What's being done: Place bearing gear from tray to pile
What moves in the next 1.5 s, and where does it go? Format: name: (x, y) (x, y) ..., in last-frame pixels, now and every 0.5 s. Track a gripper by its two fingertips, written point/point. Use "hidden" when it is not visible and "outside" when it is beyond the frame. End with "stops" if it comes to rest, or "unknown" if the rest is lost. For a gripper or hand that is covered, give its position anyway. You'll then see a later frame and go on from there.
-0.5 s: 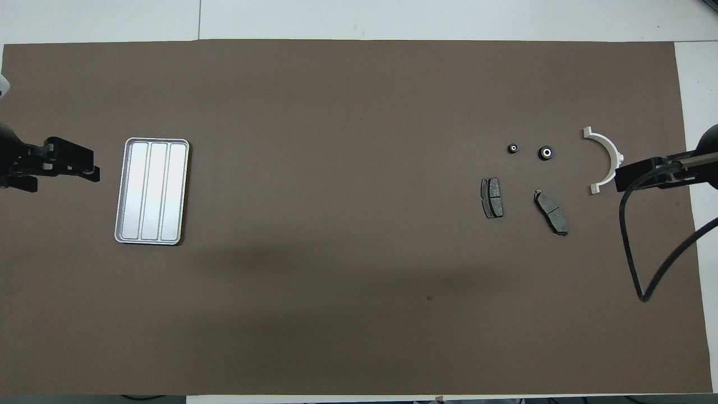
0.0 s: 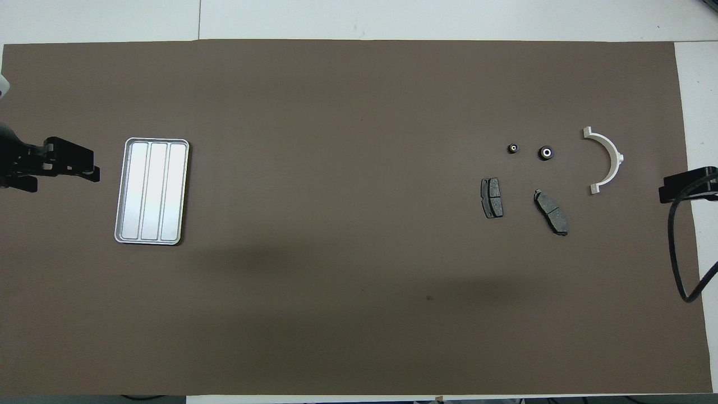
robot's right gripper: outside/(666, 194) outside/(663, 195) outside/(655, 199) outside/(653, 202)

